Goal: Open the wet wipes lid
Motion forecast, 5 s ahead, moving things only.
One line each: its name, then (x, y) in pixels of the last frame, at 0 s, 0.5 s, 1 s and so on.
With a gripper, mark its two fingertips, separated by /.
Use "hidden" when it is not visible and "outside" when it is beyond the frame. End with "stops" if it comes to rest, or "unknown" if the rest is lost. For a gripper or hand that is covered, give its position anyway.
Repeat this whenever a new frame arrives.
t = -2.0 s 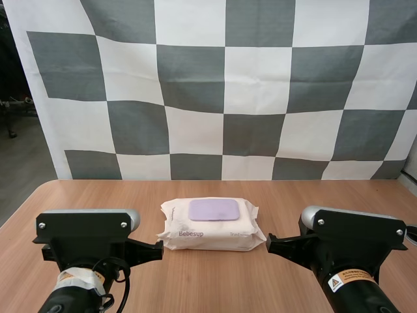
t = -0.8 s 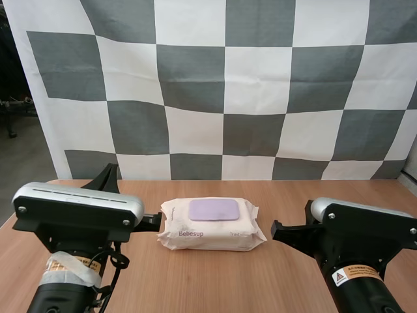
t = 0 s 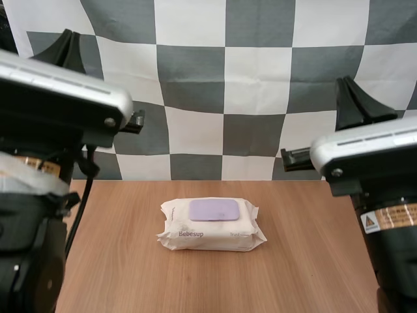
robot's left gripper: (68, 37)/(68, 37) (79, 124)/(79, 124) (108, 199)/(108, 199) (144, 228)/(144, 228) (146, 209)/(161, 218) (162, 230)/(175, 239) (166, 228)/(179, 237) (174, 233)/(178, 236) (169, 238)/(180, 246) (170, 234)/(181, 241) (175, 234)/(185, 241)
robot's right gripper: (347, 78)/(347, 78) (323, 126)/(323, 126) (272, 181)/(272, 181) (267, 185)/(267, 185) (263, 184)/(265, 180) (263, 183)/(265, 179) (264, 185)/(266, 181) (263, 186)/(265, 182) (255, 194)/(263, 177) (243, 193)/(252, 175) (228, 211)/(235, 193)

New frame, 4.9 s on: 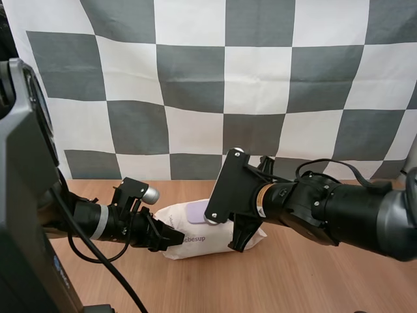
purple flip lid: (212, 211) (211, 211) (211, 212) (210, 212) (209, 212) (208, 212) (206, 209) (200, 198) (191, 194) stops
robot's left gripper: (172, 233)/(182, 239) (179, 240)/(187, 246) (183, 245)/(183, 245) (183, 246)/(183, 246) (183, 246)/(183, 246) (183, 246)/(183, 246) (183, 246)/(183, 246) (183, 248)/(183, 248) (183, 250)/(183, 250) (181, 248)/(183, 250) (164, 207)/(172, 215)
robot's right gripper: (230, 207)/(238, 189) (226, 215)/(233, 197) (224, 221)/(228, 202) (219, 228)/(223, 209) (218, 219)/(218, 214) (216, 215)/(216, 214) (213, 205)/(213, 205) (208, 185)/(209, 185) (208, 185)/(208, 185) (211, 188)/(212, 186) (237, 160)/(237, 160)

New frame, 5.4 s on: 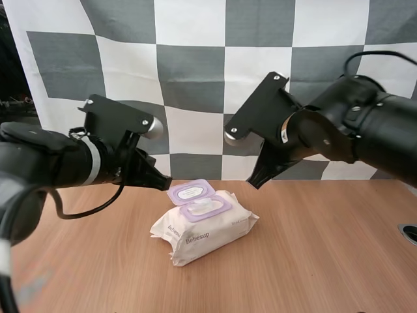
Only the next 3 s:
robot's left gripper: (152, 165)/(152, 165) (141, 179)/(141, 179) (112, 206)/(112, 206) (118, 224)/(118, 224) stops
robot's right gripper: (271, 149)/(271, 149) (288, 161)/(288, 161) (313, 166)/(313, 166) (308, 212)/(308, 212) (304, 221)/(304, 221) stops

